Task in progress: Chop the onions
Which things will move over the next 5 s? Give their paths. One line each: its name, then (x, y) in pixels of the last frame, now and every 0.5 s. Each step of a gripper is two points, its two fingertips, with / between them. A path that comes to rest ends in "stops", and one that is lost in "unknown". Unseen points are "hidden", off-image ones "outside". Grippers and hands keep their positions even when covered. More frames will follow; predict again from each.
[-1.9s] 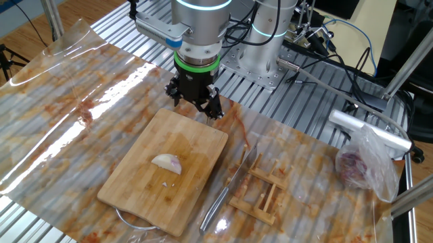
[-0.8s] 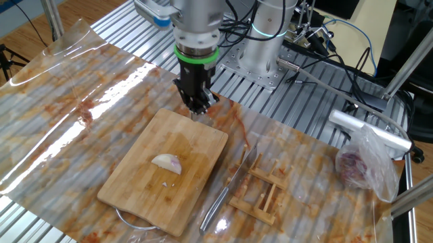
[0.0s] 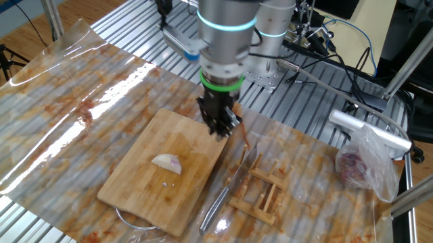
gripper: (220, 141)/(216, 137) (234, 153)/(226, 145) (243, 161)/(233, 151) (245, 163)/(235, 153) (245, 164)/(235, 153) (245, 164)/(235, 154) (245, 164)/(235, 153) (246, 163)/(235, 154) (245, 168)/(236, 161) (247, 172)/(236, 163) (247, 177)/(236, 168)

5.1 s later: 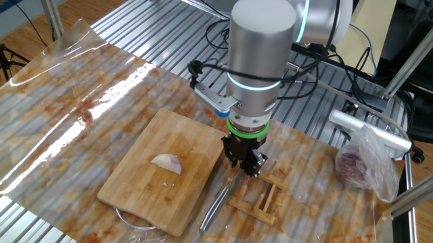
steel kitchen knife: (232, 185) (232, 185) (232, 185) (232, 185) (232, 185) (230, 185) (230, 184) (233, 183) (229, 175) (225, 165) (210, 166)
gripper: (247, 177)/(236, 168) (247, 181)/(237, 172) (246, 184)/(236, 175) (246, 184)/(236, 176) (246, 185)/(235, 177) (242, 183)/(239, 180) (243, 181)/(243, 181) (245, 182)/(245, 182) (245, 172)/(244, 172) (241, 161)/(241, 161) (226, 160)/(226, 160)

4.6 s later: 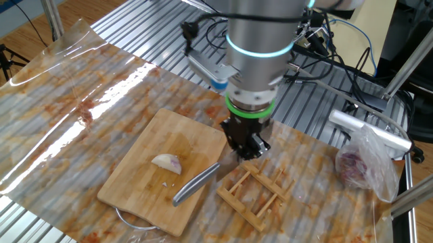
steel kitchen knife: (225, 165) (206, 166) (186, 167) (173, 170) (166, 171) (165, 171) (164, 171) (164, 168) (164, 165) (164, 165) (165, 169)
gripper: (242, 161)/(242, 161) (228, 160)/(228, 159) (205, 159)/(205, 159) (186, 158)/(186, 158) (179, 162)/(179, 162) (179, 163)/(179, 162) (179, 162)/(179, 162) (178, 163)/(178, 163) (179, 158)/(178, 158) (175, 158)/(174, 158) (175, 160)/(175, 160)

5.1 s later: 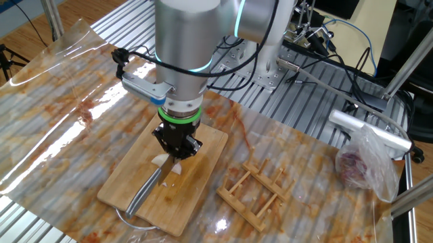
gripper: (175, 162)/(175, 162) (176, 161)/(176, 161) (177, 161)/(177, 161) (178, 164)/(178, 164) (178, 162)/(178, 162) (178, 166)/(178, 165) (179, 166)/(179, 166) (179, 166)/(178, 166) (179, 160)/(179, 160) (178, 155)/(178, 155) (178, 153)/(177, 153)

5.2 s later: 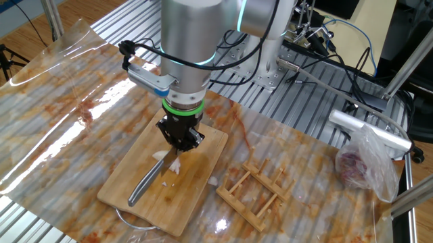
gripper: (178, 153)/(178, 153) (178, 159)/(178, 159) (179, 158)/(179, 158) (180, 158)/(179, 158) (180, 151)/(180, 151) (176, 144)/(176, 144) (177, 149)/(177, 148) (178, 152)/(178, 152) (178, 149)/(178, 149) (178, 152)/(178, 152) (178, 155)/(178, 155)

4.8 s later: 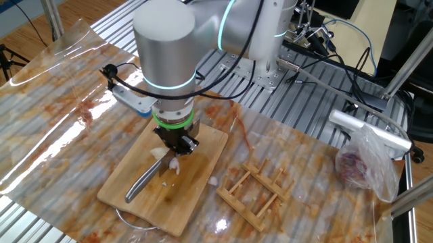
steel kitchen knife: (165, 161) (166, 158) (165, 155) (162, 150) (161, 149) (162, 153) (162, 156) (163, 154) (164, 150) (165, 146) (164, 146)
gripper: (178, 155)/(178, 155) (179, 153)/(179, 153) (178, 145)/(178, 145) (177, 140)/(177, 140) (174, 139)/(174, 139) (175, 146)/(175, 146) (176, 151)/(175, 150) (176, 151)/(176, 150) (178, 149)/(178, 148) (178, 140)/(178, 140) (174, 137)/(174, 137)

